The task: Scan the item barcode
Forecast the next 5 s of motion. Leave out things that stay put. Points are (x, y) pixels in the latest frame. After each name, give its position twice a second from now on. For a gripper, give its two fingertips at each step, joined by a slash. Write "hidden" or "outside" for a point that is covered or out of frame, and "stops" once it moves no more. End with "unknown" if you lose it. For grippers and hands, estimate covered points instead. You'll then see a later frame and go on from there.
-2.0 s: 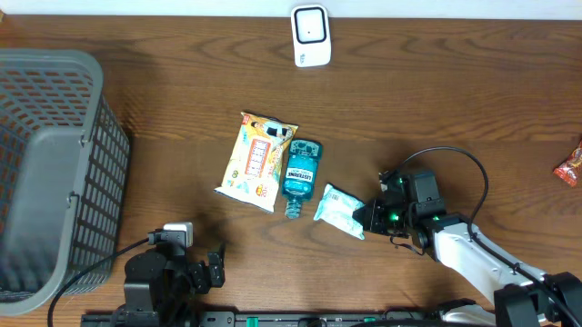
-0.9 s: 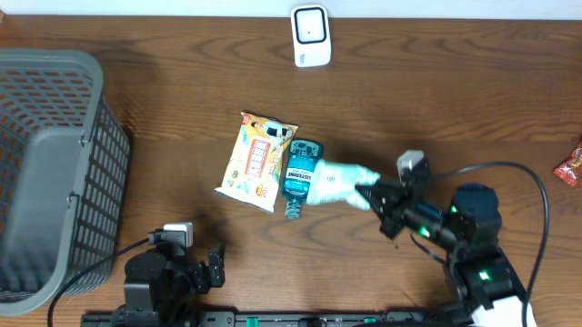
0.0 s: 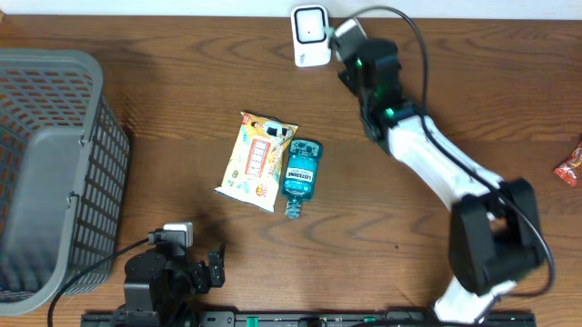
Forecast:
pale teal wipes packet: (344, 38) (314, 20) (318, 27) (364, 26) (489, 11) (571, 145) (566, 160) stops
blue Listerine mouthwash bottle: (300, 175) (300, 175) (300, 175) (300, 175) (300, 175) (300, 175) (300, 175) (300, 175) (300, 175) (301, 176) (315, 183)
robot's right gripper: (361, 40)/(361, 40) outside (318, 23)/(318, 23) (346, 23)/(346, 23) (525, 44)/(526, 44) outside outside (386, 54)/(421, 59) (280, 151)/(321, 154) (284, 191)/(322, 196) (297, 198)/(322, 199)

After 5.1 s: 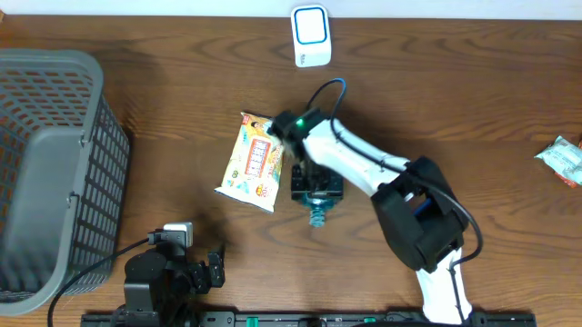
blue Listerine mouthwash bottle: (317, 184) (338, 189) (338, 194) (343, 193) (353, 202) (367, 204) (367, 204) (367, 205) (366, 205) hidden hidden
robot's right gripper: (306, 201)/(331, 202) (325, 208)/(352, 207) (327, 205)/(354, 206) (333, 197)/(360, 201) (340, 201)/(367, 204) (353, 201)/(387, 202) (338, 158)/(384, 156) (362, 177)/(410, 163) (352, 198)/(394, 180) (345, 211)/(379, 183) (346, 209)/(363, 194)

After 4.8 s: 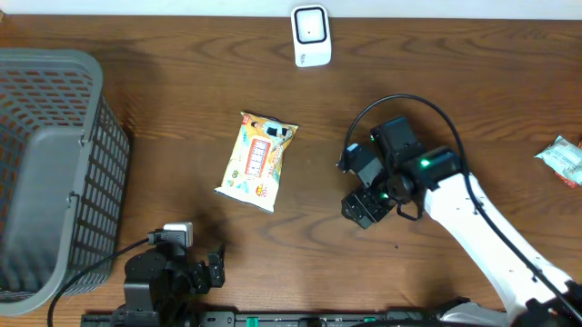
blue Listerine mouthwash bottle: hidden (359, 209) (337, 193) (302, 183) (310, 184) (346, 167) (350, 155) (350, 155) (350, 155) (350, 155) (332, 160)
robot's right gripper: (344, 213)/(369, 191) (351, 202)/(359, 194) (332, 188)/(340, 181) (309, 170)/(310, 161) (311, 166)/(314, 159) (335, 148)/(346, 142) (335, 139)/(352, 132) (331, 141)/(357, 130) (333, 137)/(354, 128) (340, 134)/(352, 130) (322, 138)/(330, 135)

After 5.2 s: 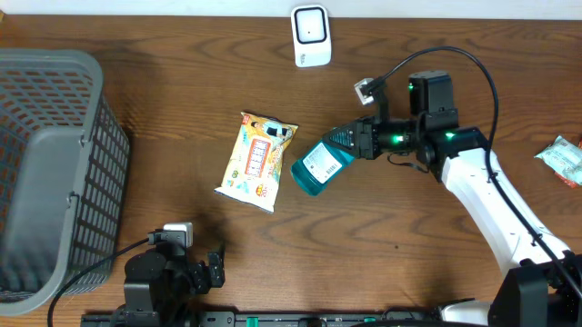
pale teal wipes packet: (564, 159) (564, 159) (564, 159) (564, 159) (564, 159) (564, 160) (565, 160) (566, 161) (573, 180) hidden (573, 180)
blue Listerine mouthwash bottle: (326, 162) (338, 130) (350, 98) hidden (309, 15) (379, 43) (454, 74) (529, 105) (549, 136) hidden (549, 136)
red candy wrapper: (574, 166) (574, 166) (574, 166) (574, 166) (574, 166) (574, 166) (575, 167) (576, 167) (580, 145) stops
robot's right gripper: (325, 137)/(331, 134) (326, 134)/(335, 131) (337, 74)/(350, 69) (334, 11)/(345, 4) (288, 10)/(294, 2) (307, 13)/(311, 4) (435, 54)/(443, 46) (529, 100)/(544, 95) (505, 84)/(551, 82) (395, 36)/(395, 36) (263, 123)/(263, 123)

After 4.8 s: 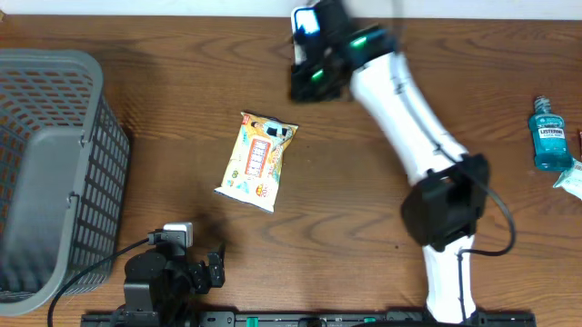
yellow snack bag: (257, 161) (257, 161) (257, 161) (258, 162) (260, 164) (261, 165) (263, 171) (262, 172) (251, 178) (273, 149) (288, 145)
robot's right gripper: (285, 100)/(285, 100) (264, 146)/(264, 146) (255, 151)/(295, 151) (254, 164)/(284, 165) (270, 160)/(270, 160) (283, 144)/(283, 144) (276, 169)/(301, 180) (258, 162)/(295, 178) (262, 180)/(262, 180) (279, 153)/(279, 153) (293, 155)/(293, 155)

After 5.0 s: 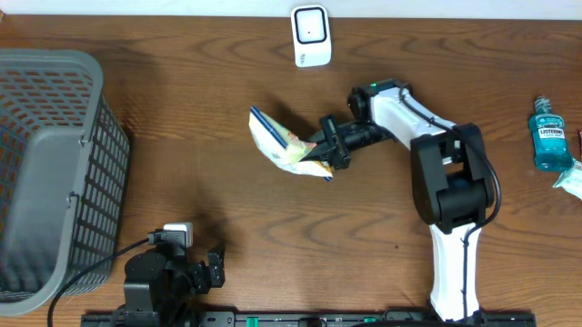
yellow snack bag: (288, 145) (310, 134) (316, 147) (376, 156) (356, 84) (350, 44) (363, 23) (450, 73) (507, 115) (513, 127) (513, 127)
robot's right gripper: (293, 155)/(293, 155) (312, 142)/(312, 142) (322, 159)/(322, 159) (393, 167)/(393, 167) (354, 61)/(354, 61) (342, 33)/(342, 33) (347, 12)/(347, 12) (442, 50)/(442, 50) (527, 116)/(532, 126) (542, 63)/(576, 103) (580, 66)/outside

